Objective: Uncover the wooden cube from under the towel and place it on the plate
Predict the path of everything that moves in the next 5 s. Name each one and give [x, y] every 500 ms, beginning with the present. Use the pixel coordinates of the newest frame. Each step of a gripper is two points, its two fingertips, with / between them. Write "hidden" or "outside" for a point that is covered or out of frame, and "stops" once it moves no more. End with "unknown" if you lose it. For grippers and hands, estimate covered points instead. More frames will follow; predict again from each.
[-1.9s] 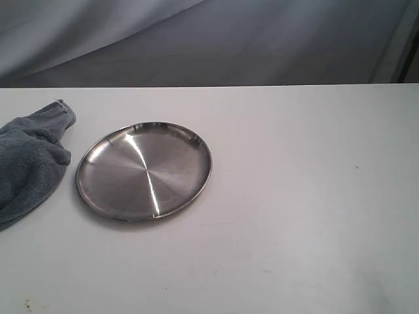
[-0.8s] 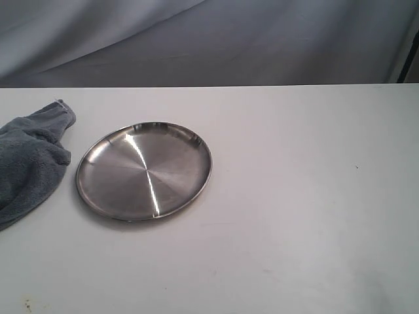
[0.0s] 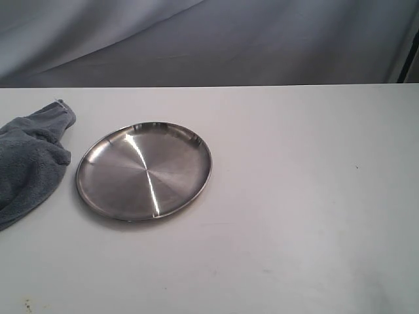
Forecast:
black gripper: outside outside outside outside outside outside outside outside [21, 152]/[18, 159] [31, 113]/[26, 120] [4, 145]/[3, 154]

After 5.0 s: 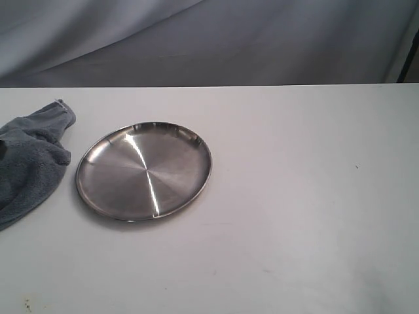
black gripper: [4, 145]/[3, 154] [32, 81]/[29, 90] outside outside [13, 133]/[10, 142] [13, 166]/[8, 176] [11, 182]/[6, 201] [14, 178]/[15, 201] [16, 175]/[23, 197] [16, 173]/[24, 186] outside

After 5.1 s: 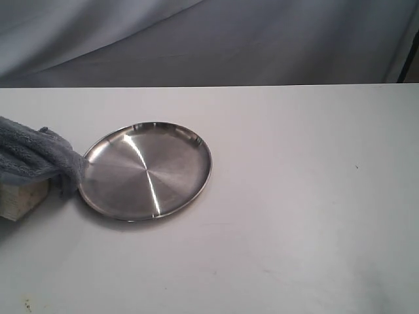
grey towel: [34, 157] [32, 128] [30, 99] [28, 76] [25, 53] [31, 72] [38, 101] [77, 205] [83, 251] [96, 264] [102, 265]
black gripper: outside outside outside outside outside outside outside outside [43, 262]/[39, 281] [62, 279]/[58, 300] [77, 281]/[71, 307]

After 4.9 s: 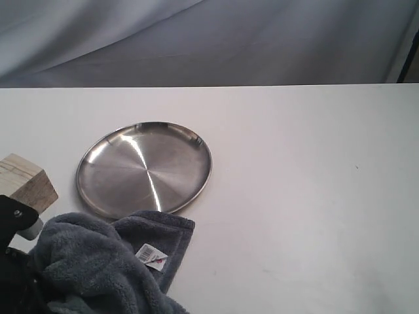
black gripper: [75, 281]/[69, 307] [82, 278]/[79, 307] [82, 280]/[91, 310] [77, 268]/[96, 298] [51, 204]/[68, 225] [25, 140]/[41, 153] outside outside outside [10, 164]/[30, 183] [11, 166]/[36, 186]

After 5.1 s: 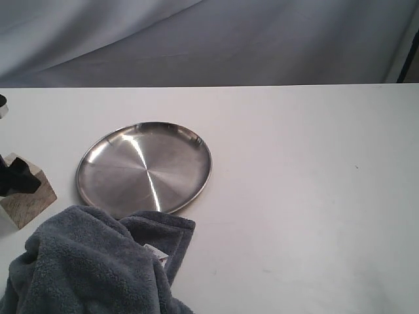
wooden cube: [22, 190] [22, 191] [22, 192] [23, 193] [50, 181] [96, 161] [142, 141] [151, 141] [152, 145] stops
black gripper: [12, 167]/[37, 187] [12, 164]/[38, 185] [13, 167]/[39, 189] [14, 169]/[39, 193] [46, 160]/[67, 183] [98, 144]/[114, 164] [150, 128]/[161, 146] [162, 128]/[172, 146] [164, 130]/[173, 148] [168, 108]/[177, 123] [175, 66]/[186, 74]

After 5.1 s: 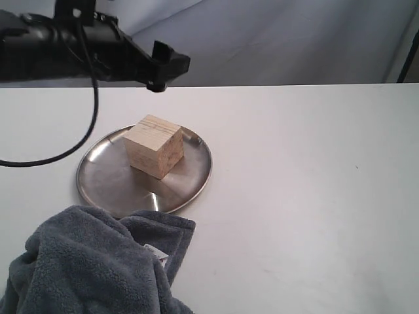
black gripper: [177, 58]/[187, 64] [79, 37]/[95, 50] outside outside outside outside outside outside outside outside outside

